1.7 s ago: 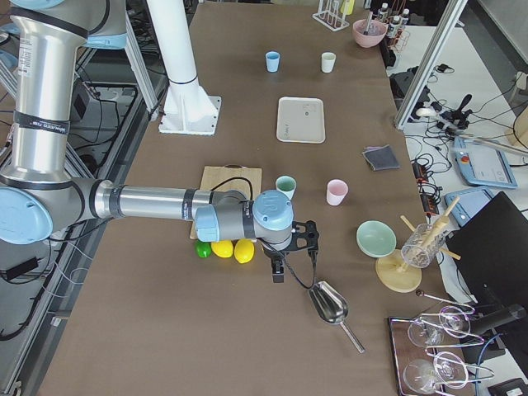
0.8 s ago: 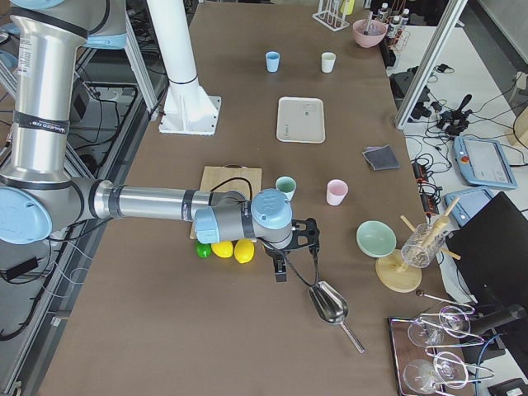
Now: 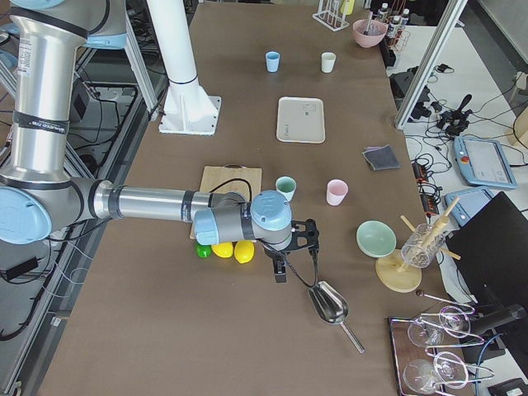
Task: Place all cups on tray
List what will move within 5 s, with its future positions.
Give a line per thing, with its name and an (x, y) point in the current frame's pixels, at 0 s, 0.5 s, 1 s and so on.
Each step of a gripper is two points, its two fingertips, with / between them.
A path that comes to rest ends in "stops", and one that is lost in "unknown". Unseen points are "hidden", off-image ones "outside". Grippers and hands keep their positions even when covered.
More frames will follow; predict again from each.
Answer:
blue cup: (272, 62) (272, 62) (272, 62) (272, 62) (272, 62) (272, 62) (272, 62) (278, 68) (287, 78) (290, 85) (291, 91)
green cup: (285, 189) (285, 189) (285, 189) hidden hidden hidden (285, 189) (285, 189) (285, 189) (289, 175) (295, 155)
left gripper: (280, 281)/(276, 252) (282, 274)/(276, 246) (284, 267)/(276, 240) (287, 255)/(278, 229) (290, 238)/(284, 212) (294, 228)/(288, 203) (296, 221)/(291, 196) (295, 214)/(292, 190) (291, 208)/(290, 185) (294, 190)/(293, 172) (299, 166)/(298, 153)
right gripper: outside outside (304, 14)/(304, 7) (296, 23)/(296, 16) (281, 42)/(281, 34) (273, 55)/(273, 46) (272, 59)/(272, 53) (278, 64)/(278, 60) (287, 72)/(287, 68) (290, 79)/(290, 75) (291, 85)/(291, 80)

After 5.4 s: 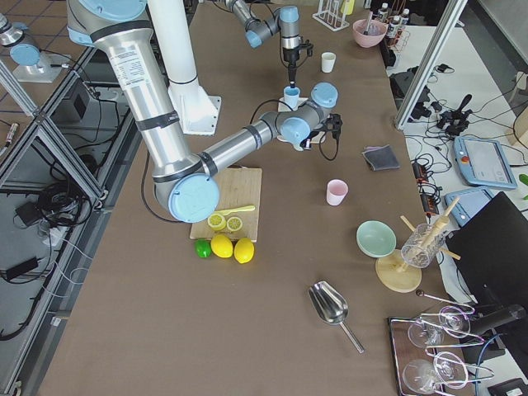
cream cup: (328, 63) (328, 63) (328, 63) (328, 63) (328, 64) (324, 73) (320, 82) (315, 90) (308, 98) hidden hidden
green cup: (300, 139) (295, 131) (291, 123) hidden hidden hidden hidden (290, 121) stops
pink cup: (337, 192) (337, 192) (337, 192) (337, 192) (337, 192) (337, 192) (337, 192) (336, 184) (333, 160) (325, 144) (314, 132)
left gripper: (304, 146)/(303, 139) (297, 136)/(297, 129) (291, 125)/(291, 119) (301, 134)/(302, 120) (315, 149)/(317, 127) (324, 171)/(326, 150) (333, 193)/(334, 172) (338, 198)/(339, 179) (336, 168)/(336, 158) (329, 151)/(329, 141) (320, 141)/(321, 126)
right gripper: (292, 90)/(292, 85) (311, 72)/(311, 66) (330, 54)/(330, 46) (331, 54)/(331, 47) (328, 60)/(328, 54) (324, 69)/(324, 63) (320, 77)/(320, 73) (316, 85)/(316, 80) (314, 89)/(314, 81) (316, 78)/(316, 69) (321, 59)/(321, 51)

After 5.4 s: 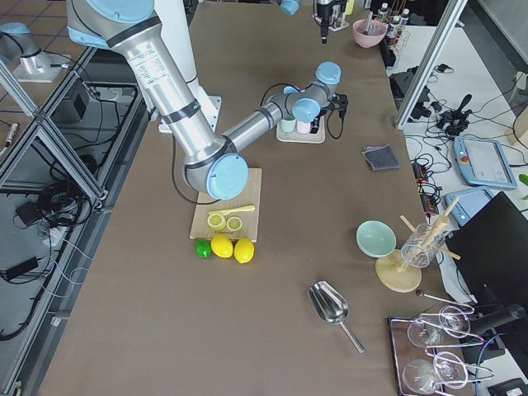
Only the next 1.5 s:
left gripper: (313, 132)/(314, 115) (307, 172)/(307, 151) (301, 213)/(300, 188) (296, 253)/(293, 225)
right gripper: (324, 44)/(324, 35) (314, 34)/(314, 26) (304, 24)/(304, 17) (293, 14)/(293, 7)

